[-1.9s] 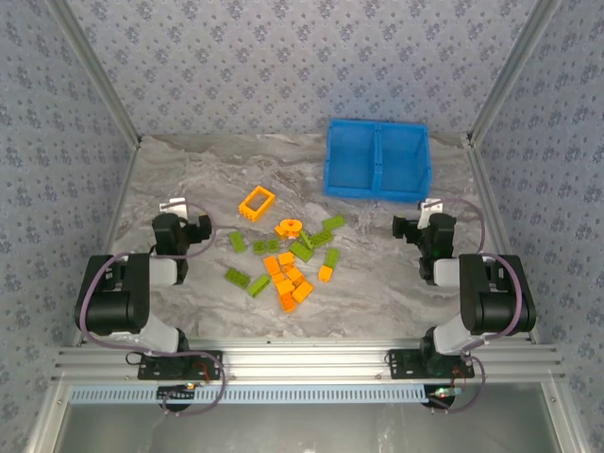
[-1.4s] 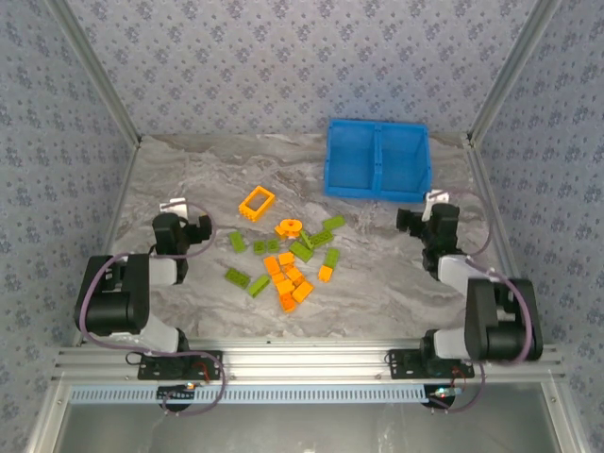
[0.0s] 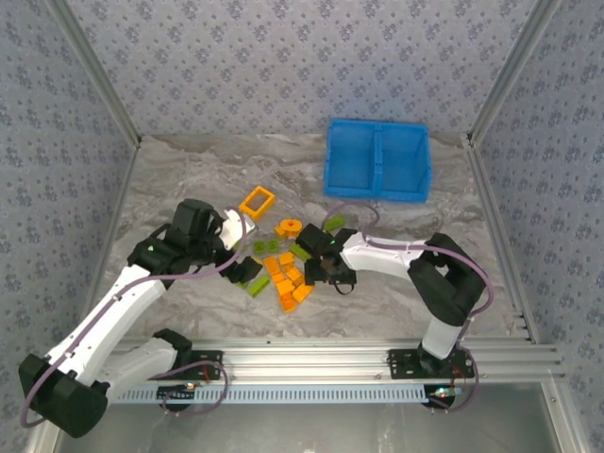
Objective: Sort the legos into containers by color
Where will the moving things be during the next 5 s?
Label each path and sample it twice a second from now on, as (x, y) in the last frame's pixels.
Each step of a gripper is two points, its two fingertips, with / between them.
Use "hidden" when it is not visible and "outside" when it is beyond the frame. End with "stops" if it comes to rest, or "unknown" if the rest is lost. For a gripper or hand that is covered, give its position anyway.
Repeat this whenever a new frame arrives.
orange brick: (294, 276) (294, 276) (294, 276) (294, 276) (294, 276) (294, 276) (293, 275) (291, 274) (290, 274) hidden (286, 264)
orange brick: (287, 302) (287, 302) (287, 302) (287, 302) (287, 302) (287, 302) (284, 304) (280, 306) (277, 308) stops
small orange brick: (284, 287) (284, 287) (284, 287) (284, 287) (284, 287) (284, 287) (282, 286) (281, 285) (279, 284) (276, 280) (276, 276)
orange brick: (272, 265) (272, 265) (272, 265) (272, 265) (272, 265) (272, 265) (271, 264) (270, 263) (270, 262) (269, 257) (268, 253)
small orange brick: (278, 277) (278, 277) (278, 277) (278, 277) (278, 277) (278, 277) (277, 276) (276, 275) (274, 274) (273, 270) (273, 265)
robot's left gripper: (239, 236)/(260, 263) (238, 233)/(259, 261) (237, 236)/(258, 265) (238, 232)/(259, 263) (233, 233)/(254, 266) (233, 233)/(254, 265) (226, 227)/(252, 255) stops
robot's right gripper: (315, 278)/(343, 277) (319, 273)/(336, 274) (328, 275)/(339, 276) (382, 203)/(393, 207) (398, 158)/(407, 163) (394, 162)/(410, 169) (333, 219)/(353, 217) (305, 295)/(323, 280) (287, 300)/(307, 279) (281, 300)/(299, 282) (288, 278)/(311, 264)

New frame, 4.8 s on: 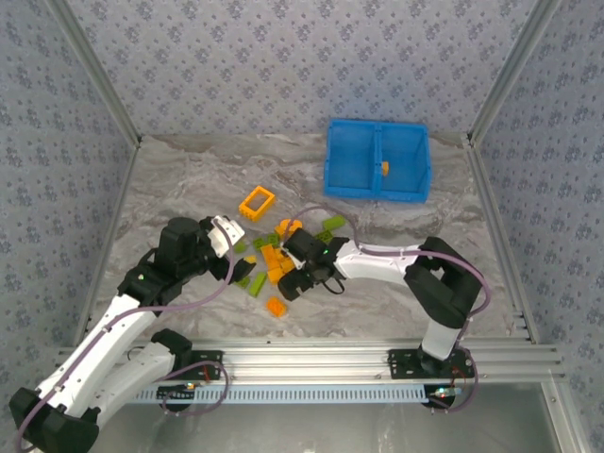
orange brick: (286, 264) hidden hidden hidden hidden hidden hidden (399, 177) stops
robot's left gripper: (227, 228)/(252, 256) (227, 229)/(252, 257) (226, 229)/(251, 257) (226, 230)/(251, 257) (226, 229)/(251, 258) (229, 230)/(253, 260) (232, 231)/(255, 261) (275, 213)/(304, 228) (293, 238)/(319, 250) (291, 239)/(317, 251) (297, 245)/(313, 252)
robot's right gripper: (288, 289)/(313, 271) (284, 267)/(303, 258) (281, 269)/(299, 260) (295, 263)/(306, 259) (364, 188)/(376, 190) (395, 152)/(405, 156) (391, 162)/(409, 168) (368, 196)/(402, 202) (376, 224)/(409, 231) stops

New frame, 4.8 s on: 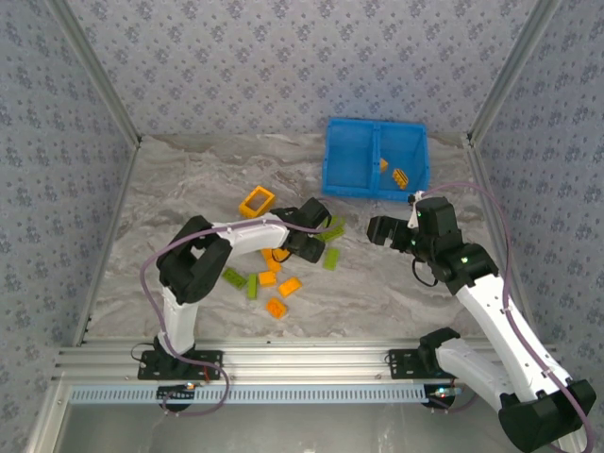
green brick: (331, 233) (331, 233) (331, 233) (331, 233) (331, 233) (331, 233) hidden hidden (356, 183) hidden (343, 183)
robot's left gripper: (295, 243)/(313, 252) (316, 219)/(332, 227) (341, 154)/(356, 163) (343, 162)/(363, 176) (345, 155)/(366, 170) (326, 220)/(343, 234) (324, 231)/(338, 243) (333, 236)/(339, 242) (345, 188)/(352, 193) (348, 161)/(356, 165) (346, 158)/(360, 165)

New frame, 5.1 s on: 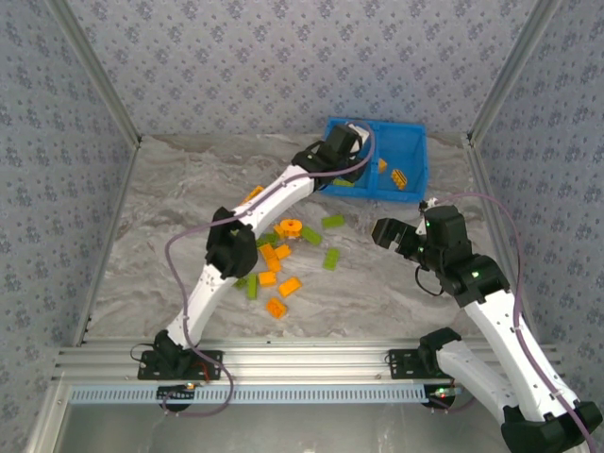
green brick: (332, 221) (332, 221) hidden hidden hidden (355, 170) hidden (352, 179) stops
robot's left gripper: (345, 157)/(360, 164) (336, 191)/(348, 204) (330, 213)/(345, 232) (329, 216)/(341, 232) (330, 226)/(335, 233) (344, 165)/(353, 171) (345, 152)/(353, 157) (345, 154)/(359, 161) (320, 143)/(339, 151) (265, 206)/(296, 223) (250, 244)/(280, 256)
robot's right gripper: (378, 228)/(409, 240) (378, 227)/(408, 239) (376, 228)/(407, 240) (377, 228)/(407, 240) (377, 228)/(407, 240) (378, 227)/(409, 240) (380, 229)/(410, 241) (381, 231)/(411, 243) (367, 239)/(398, 249) (330, 257)/(357, 261) (325, 260)/(341, 262)

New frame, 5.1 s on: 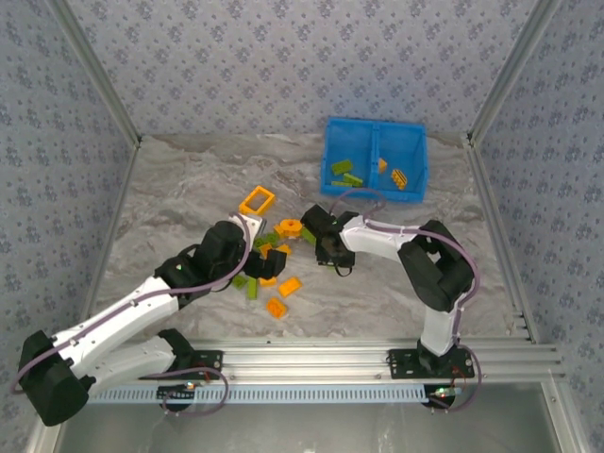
green brick: (331, 258) hidden hidden (360, 155) (360, 155) (360, 155) (360, 155) (360, 155) hidden hidden hidden
robot's left gripper: (251, 242)/(282, 254) (257, 240)/(287, 251) (263, 245)/(294, 259) (261, 240)/(293, 251) (277, 236)/(309, 224) (305, 243)/(328, 227) (306, 243)/(316, 236) (314, 229)/(322, 226) (357, 156)/(365, 157) (340, 165)/(353, 167) (345, 138)/(364, 140)
robot's right gripper: (329, 260)/(339, 261) (341, 211)/(350, 212) (344, 155)/(351, 156) (342, 138)/(356, 140) (335, 143)/(368, 144) (378, 193)/(416, 196) (386, 209)/(424, 214) (385, 209)/(422, 215) (383, 213)/(420, 220) (383, 219)/(419, 225) (382, 219)/(418, 226)

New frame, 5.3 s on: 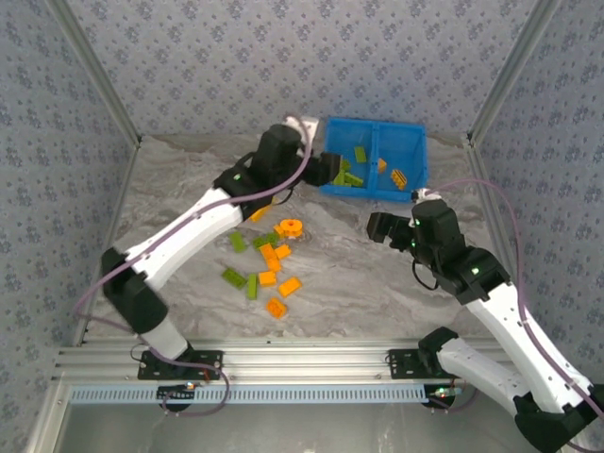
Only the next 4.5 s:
round orange piece: (292, 227) (292, 227) (292, 227) (299, 228) (371, 173) hidden (384, 184) hidden hidden (384, 184)
robot's left gripper: (312, 153)/(335, 158) (226, 228)/(263, 234) (204, 249)/(240, 257) (208, 251)/(244, 258) (220, 244)/(254, 250) (217, 245)/(251, 249) (221, 246)/(255, 251) (217, 243)/(252, 246) stops
robot's right gripper: (375, 219)/(411, 226) (305, 234)/(333, 219) (282, 235)/(300, 215) (294, 238)/(302, 230) (365, 171)/(378, 170) (392, 174)/(403, 178) (388, 169)/(406, 175) (305, 204)/(326, 199) (266, 234)/(282, 226) (270, 232)/(276, 229)

